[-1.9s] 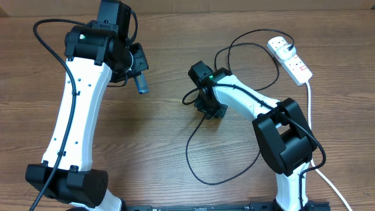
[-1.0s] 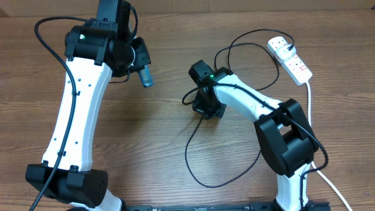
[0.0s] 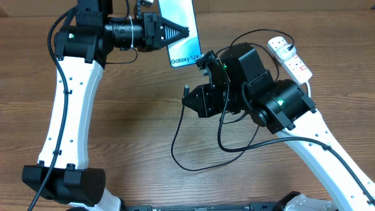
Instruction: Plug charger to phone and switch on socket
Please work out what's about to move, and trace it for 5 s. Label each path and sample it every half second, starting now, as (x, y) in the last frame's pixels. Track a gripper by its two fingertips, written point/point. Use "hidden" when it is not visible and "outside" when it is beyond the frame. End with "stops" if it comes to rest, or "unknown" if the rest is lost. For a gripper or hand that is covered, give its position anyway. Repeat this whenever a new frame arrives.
blue Galaxy smartphone: (179, 28) (182, 34) (184, 40) (185, 43) (185, 44) (184, 46) (184, 48) stops
robot's left gripper: (185, 33)/(185, 33) (185, 40)/(185, 40) (190, 45)/(190, 45) (190, 48)/(190, 48) (190, 49)/(190, 49) (189, 52)/(189, 52) stops

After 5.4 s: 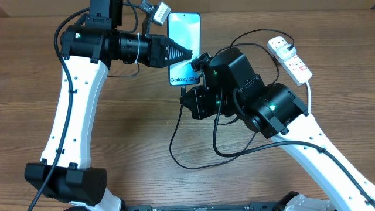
blue Galaxy smartphone: (184, 49) (184, 49) (184, 49) (184, 49) (183, 49) (181, 47) (181, 46) (182, 46) (179, 47) (157, 55) (122, 70)
robot's left gripper: (189, 54)/(189, 54) (189, 54)/(189, 54) (189, 54)/(189, 54) (189, 54)/(189, 54) (185, 53)/(185, 53) (186, 53)/(186, 53) (187, 52)/(187, 52) (187, 51)/(187, 51) (187, 51)/(187, 51) (155, 61)/(156, 61) (125, 74)/(125, 74)
robot's right gripper: (184, 101)/(184, 101) (184, 101)/(184, 101) (184, 101)/(184, 101) (185, 100)/(185, 100) (186, 98)/(186, 98) (184, 98)/(184, 98) (184, 97)/(184, 97) (184, 98)/(184, 98) (183, 98)/(183, 98) (185, 100)/(201, 97) (173, 79)/(191, 79)

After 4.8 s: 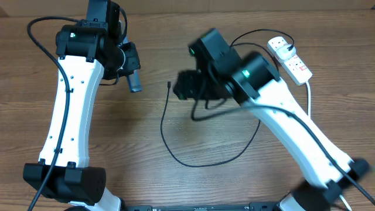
blue Galaxy smartphone: (129, 64) (111, 78) (108, 80) (112, 80) (113, 80) (113, 80) (114, 79) (114, 77) (115, 59) (111, 35) (119, 41)
robot's left gripper: (131, 69)/(131, 69) (114, 78)/(114, 78) (110, 80)/(110, 80) (114, 81)/(114, 81) (114, 81)/(114, 81) (114, 81)/(114, 81) (114, 80)/(114, 80) (114, 80)/(114, 80) (120, 63)/(120, 63) (118, 34)/(118, 34) (133, 37)/(133, 37)
robot's right gripper: (178, 92)/(197, 91) (178, 82)/(192, 84) (171, 83)/(183, 85) (168, 88)/(178, 89) (175, 94)/(183, 95) (177, 93)/(184, 93) (180, 91)/(184, 91) (181, 91)/(181, 91) (182, 84)/(182, 84) (168, 90)/(168, 90) (158, 101)/(158, 101)

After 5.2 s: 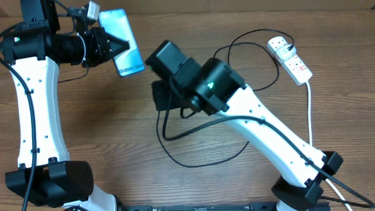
blue Galaxy smartphone: (121, 43) (114, 56) (106, 68) (101, 71) (100, 73) (100, 72) (100, 72) (106, 63) (127, 35) (128, 16) (130, 31)
robot's left gripper: (127, 47)/(127, 47) (110, 65)/(110, 65) (106, 75)/(106, 75) (101, 76)/(102, 76) (102, 76)/(102, 76) (102, 76)/(102, 76) (102, 76)/(102, 76) (105, 72)/(105, 72) (134, 33)/(134, 33) (135, 15)/(135, 15) (135, 42)/(135, 42)
robot's right gripper: (162, 98)/(170, 96) (160, 77)/(182, 74) (166, 77)/(175, 77) (161, 92)/(170, 91) (164, 93)/(169, 93) (167, 92)/(167, 92) (174, 86)/(174, 86) (177, 89)/(177, 89) (182, 74)/(182, 74) (176, 96)/(176, 96) (194, 68)/(219, 69)

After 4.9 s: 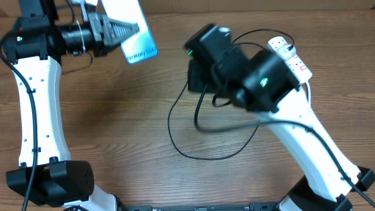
blue Galaxy smartphone: (129, 27) (134, 60) (130, 70) (128, 72) (128, 72) (128, 72) (128, 71) (130, 59) (133, 18) (131, 10) (135, 16)
black charging cable: (229, 91) (229, 91) (229, 91) (229, 91) (229, 91) (230, 91) (230, 91) (231, 90) (230, 87) (223, 89) (219, 92)
robot's left gripper: (136, 33)/(136, 33) (138, 70)/(138, 70) (131, 77)/(131, 77) (130, 77)/(130, 77) (130, 77)/(130, 77) (130, 77)/(130, 77) (130, 77)/(130, 77) (136, 67)/(136, 67) (129, 6)/(129, 6) (135, 9)/(135, 9) (142, 15)/(142, 15)
robot's right gripper: (194, 74)/(213, 74) (186, 58)/(208, 60) (189, 76)/(204, 79) (186, 79)/(199, 82) (189, 80)/(201, 83) (195, 84)/(201, 85) (196, 83)/(196, 83) (198, 77)/(198, 77) (197, 64)/(197, 64) (169, 80)/(169, 80) (159, 91)/(159, 91)

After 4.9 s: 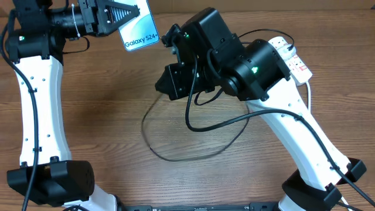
blue Galaxy smartphone: (133, 13) (137, 33) (110, 71) (91, 84) (88, 86) (86, 85) (83, 85) (81, 86) stops
robot's left gripper: (138, 13)/(138, 13) (142, 40)/(142, 40) (110, 78)/(110, 78) (89, 83)/(90, 83) (88, 85)/(89, 85) (85, 86)/(85, 86) (85, 84)/(85, 84) (83, 85)/(83, 85) stops
robot's right gripper: (160, 89)/(160, 89) (182, 81)/(190, 80) (164, 71)/(185, 71) (155, 114)/(169, 111) (155, 133)/(166, 129) (164, 140)/(169, 139) (149, 134)/(165, 129) (149, 151)/(160, 146) (177, 152)/(177, 152) (190, 141)/(192, 140) (161, 101)/(175, 100)

